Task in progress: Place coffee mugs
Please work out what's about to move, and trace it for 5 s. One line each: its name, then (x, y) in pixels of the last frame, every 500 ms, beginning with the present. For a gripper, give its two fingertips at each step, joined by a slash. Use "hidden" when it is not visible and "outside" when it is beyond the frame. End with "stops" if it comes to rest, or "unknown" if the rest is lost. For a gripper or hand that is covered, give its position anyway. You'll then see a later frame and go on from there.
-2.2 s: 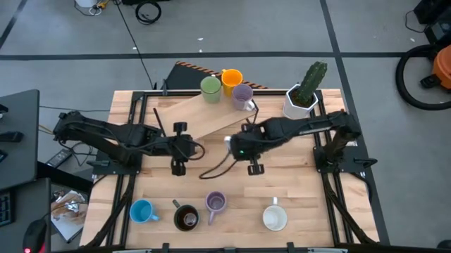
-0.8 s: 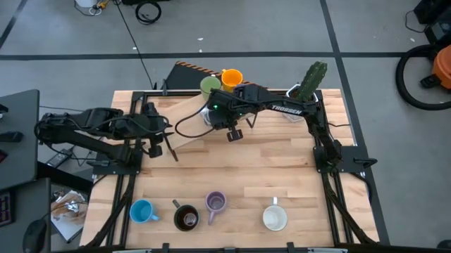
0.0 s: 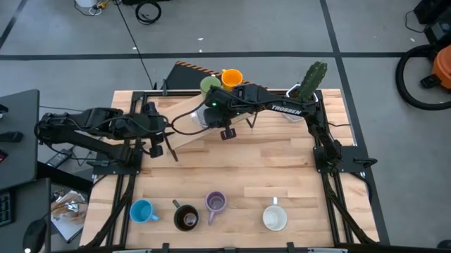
white mug with blue pattern: (202, 117) (199, 113) (203, 113) (204, 113) (204, 113) (205, 112) (202, 110) (199, 106) (203, 110) (206, 109) (209, 109)
robot's left gripper: (175, 126)/(176, 132) (181, 119)/(183, 124) (185, 112)/(186, 119) (188, 106)/(189, 115) (195, 110)/(195, 117) (195, 110)/(194, 115) (193, 108)/(193, 110) (188, 102)/(188, 105) (192, 107)/(192, 110) (195, 108)/(196, 110) (197, 109)/(199, 112)
robot's right gripper: (213, 122)/(212, 118) (208, 119)/(207, 114) (215, 121)/(214, 113) (239, 132)/(238, 124) (246, 142)/(246, 132) (250, 146)/(250, 136) (251, 148)/(251, 140) (257, 151)/(257, 142) (261, 147)/(262, 139) (244, 142)/(246, 134) (229, 128)/(231, 121)

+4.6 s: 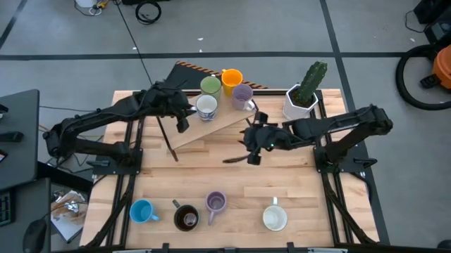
white mug with blue pattern: (206, 108) (210, 109) (214, 110) (215, 111) (213, 111) (213, 112) (213, 112) (214, 111) (216, 111) stops
robot's left gripper: (196, 108)/(196, 111) (198, 109)/(199, 112) (206, 112)/(207, 115) (206, 113)/(209, 118) (209, 120)/(211, 128) (210, 125)/(212, 134) (209, 126)/(210, 135) (215, 124)/(216, 133) (219, 122)/(220, 131) (210, 125)/(212, 134) (211, 120)/(214, 128)
robot's right gripper: (239, 140)/(241, 132) (227, 128)/(229, 121) (221, 129)/(224, 122) (221, 125)/(224, 119) (222, 122)/(225, 115) (223, 119)/(226, 113) (225, 126)/(227, 120) (226, 129)/(229, 122) stops

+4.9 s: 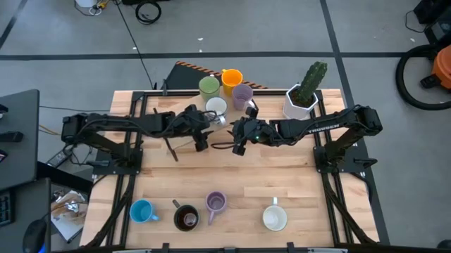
robot's left gripper: (211, 122)/(213, 130) (214, 117)/(217, 126) (215, 115)/(218, 124) (213, 114)/(216, 122) (213, 112)/(216, 120) (213, 127)/(214, 136) (203, 179)/(200, 189) (206, 190)/(204, 198) (211, 197)/(209, 205) (215, 201)/(213, 209) (217, 201)/(217, 209)
robot's right gripper: (228, 130)/(230, 124) (229, 130)/(231, 123) (230, 127)/(233, 121) (229, 124)/(232, 117) (229, 123)/(232, 116) (237, 141)/(238, 133) (245, 154)/(246, 147) (246, 152)/(247, 145) (247, 150)/(248, 143) (249, 144)/(250, 137) (248, 143)/(249, 136)

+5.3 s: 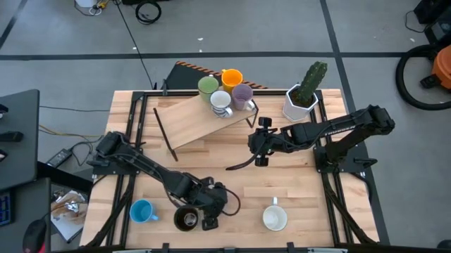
glossy lilac mug: (216, 204) hidden hidden hidden hidden (202, 143) (197, 122) (195, 117) (194, 117) (193, 116) hidden
robot's left gripper: (219, 204)/(219, 212) (220, 204)/(221, 212) (219, 203)/(219, 209) (217, 199)/(217, 200) (210, 179)/(210, 180) (204, 146)/(204, 147) (202, 127)/(202, 128) (195, 119)/(195, 120) (194, 116)/(194, 117) (196, 114)/(197, 117) (194, 109)/(195, 116)

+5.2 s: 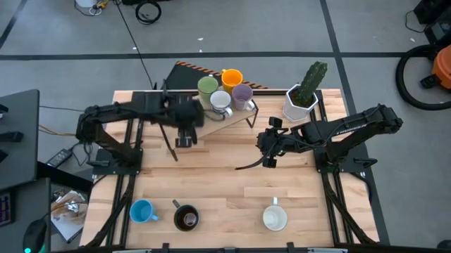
robot's left gripper: (195, 120)/(195, 128) (187, 129)/(188, 136) (177, 116)/(180, 124) (186, 118)/(188, 125) (194, 106)/(199, 112) (197, 108)/(201, 114) (195, 117)/(196, 119) (190, 119)/(190, 121) (192, 120)/(191, 122) (193, 120)/(192, 122) (191, 115)/(190, 118)

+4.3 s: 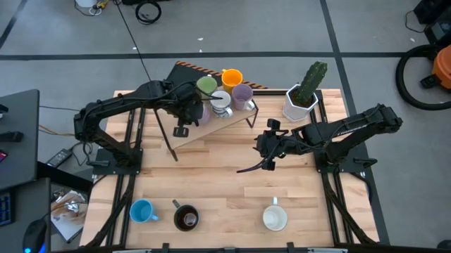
robot's left gripper: (195, 119)/(195, 120) (191, 118)/(190, 120) (192, 112)/(190, 118) (191, 110)/(191, 118) (199, 106)/(203, 113) (201, 111)/(203, 115) (196, 115)/(197, 116) (189, 118)/(189, 119) (183, 114)/(182, 115) (186, 106)/(186, 107) (190, 103)/(190, 104)

